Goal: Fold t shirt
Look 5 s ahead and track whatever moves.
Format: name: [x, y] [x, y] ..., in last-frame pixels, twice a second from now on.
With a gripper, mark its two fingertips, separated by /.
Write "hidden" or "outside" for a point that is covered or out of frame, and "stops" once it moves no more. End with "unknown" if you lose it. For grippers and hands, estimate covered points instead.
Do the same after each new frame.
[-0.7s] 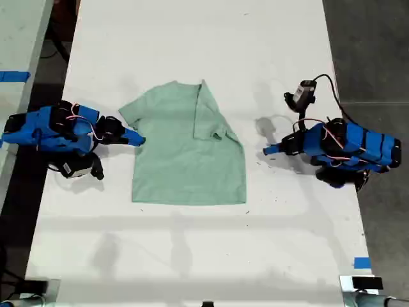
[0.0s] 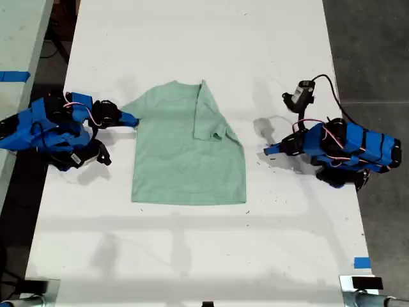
light green t-shirt: [185, 148] [185, 148] [185, 148] [183, 148] [187, 152] [190, 155] stops
left gripper: [139, 120]/[137, 123] [138, 116]/[132, 119] [136, 111]/[128, 115] [131, 112]/[128, 114] [153, 112]/[147, 113] [176, 112]/[166, 112] [154, 113]/[151, 117] [143, 113]/[142, 116] stops

